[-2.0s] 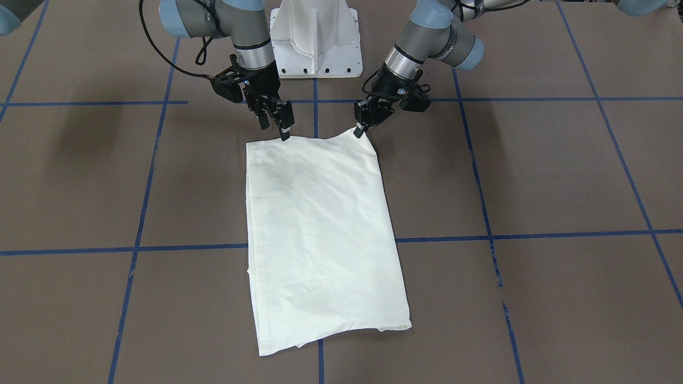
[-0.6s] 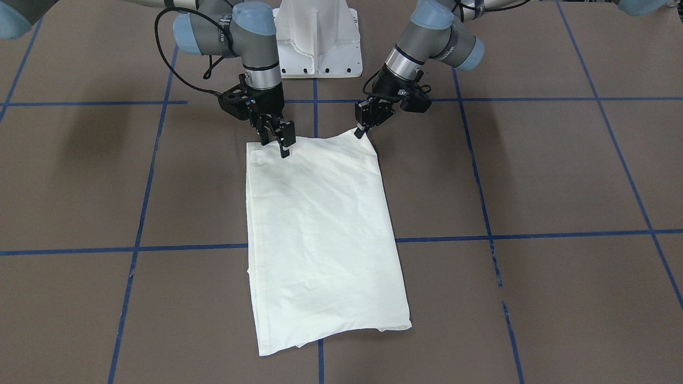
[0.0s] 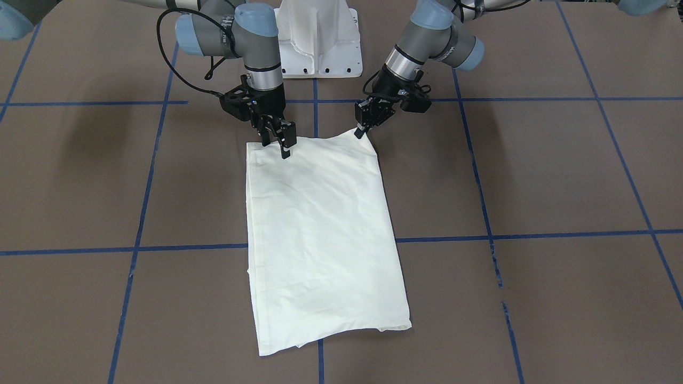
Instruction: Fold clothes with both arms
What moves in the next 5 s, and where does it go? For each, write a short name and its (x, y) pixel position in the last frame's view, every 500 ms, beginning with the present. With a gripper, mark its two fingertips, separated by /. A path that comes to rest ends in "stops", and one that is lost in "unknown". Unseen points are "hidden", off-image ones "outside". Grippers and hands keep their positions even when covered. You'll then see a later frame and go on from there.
white cloth: (323, 244) (323, 244) (322, 237) (317, 213) (312, 190) (306, 156) (303, 152) (302, 165) (300, 178) (300, 184) (299, 185)
robot's left gripper: (358, 138)/(357, 138) (358, 138)/(358, 138) (358, 138)/(357, 138) (356, 134)/(355, 134) (352, 107)/(351, 106) (361, 64)/(360, 64) (358, 60)/(357, 60) (353, 96)/(352, 96) (356, 139)/(355, 139) (353, 172)/(352, 172) (351, 183)/(350, 183)
robot's right gripper: (286, 157)/(267, 146) (287, 158)/(271, 148) (281, 158)/(277, 155) (281, 156)/(280, 156) (278, 111)/(277, 110) (271, 58)/(270, 57) (268, 61)/(267, 61) (260, 94)/(259, 94) (260, 136)/(259, 135) (251, 155)/(250, 154) (259, 175)/(258, 174)

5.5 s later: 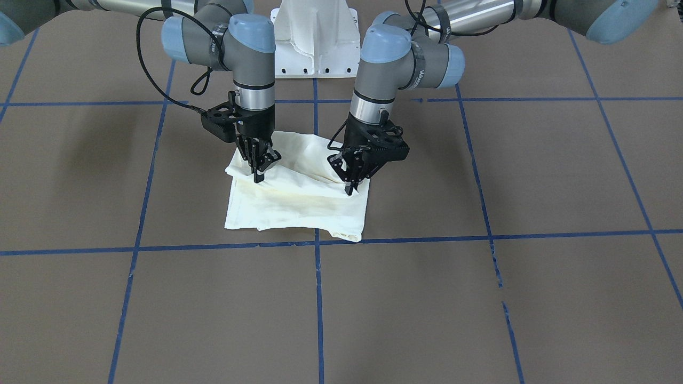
robot's left gripper: (351, 193)/(349, 193) (350, 199)/(349, 199) (349, 199)/(347, 199) (352, 200)/(346, 200) (384, 200)/(349, 195) (398, 199)/(358, 192) (399, 199)/(359, 192) (401, 199)/(361, 192) (399, 198)/(360, 191) (376, 177)/(342, 165) (359, 162)/(328, 148)
robot's right gripper: (258, 181)/(257, 180) (259, 189)/(258, 189) (260, 197)/(259, 196) (257, 202)/(252, 199) (276, 195)/(246, 185) (293, 174)/(257, 170) (281, 188)/(244, 185) (247, 233)/(207, 227) (223, 284)/(180, 274) (235, 280)/(191, 272) (235, 279)/(192, 271)

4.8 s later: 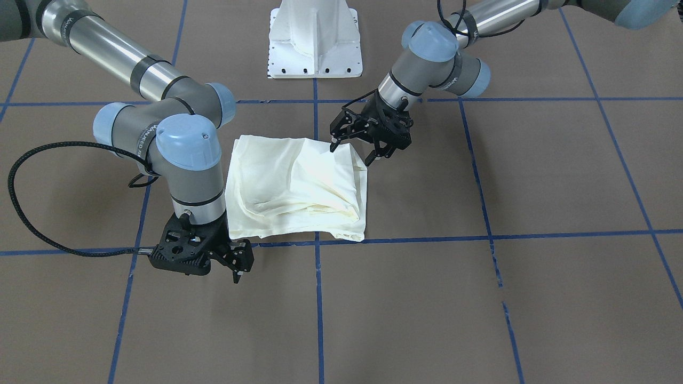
white cloth: (297, 188) (296, 188) (296, 188) (296, 188) (298, 187) (300, 186) (301, 186) (305, 183) (309, 179) (313, 177) (315, 176)
robot's left gripper: (364, 164)/(332, 151) (357, 162)/(326, 148) (352, 158)/(325, 146) (347, 157)/(335, 152) (353, 158)/(344, 154) (357, 156)/(353, 155) (357, 156)/(356, 155) (353, 151)/(352, 150) (361, 142)/(360, 142) (371, 140)/(360, 136) (376, 128)/(348, 114)

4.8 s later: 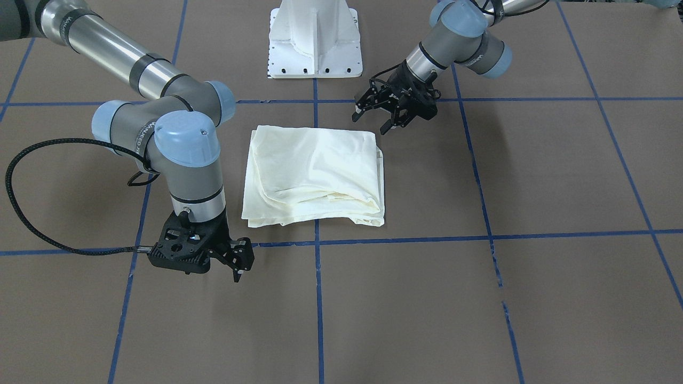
robot's left gripper: (379, 134)/(354, 122) (364, 133)/(336, 120) (366, 145)/(338, 135) (370, 148)/(342, 139) (368, 146)/(340, 136) (372, 133)/(340, 120) (433, 135)/(393, 122) (574, 155)/(525, 140) outside/(650, 129) outside/(675, 127) outside/(676, 128)
robot's right gripper: (236, 278)/(192, 271) (236, 278)/(192, 271) (235, 278)/(191, 271) (235, 278)/(191, 271) (235, 277)/(191, 270) (222, 273)/(177, 268) (108, 270)/(56, 274) outside outside outside outside

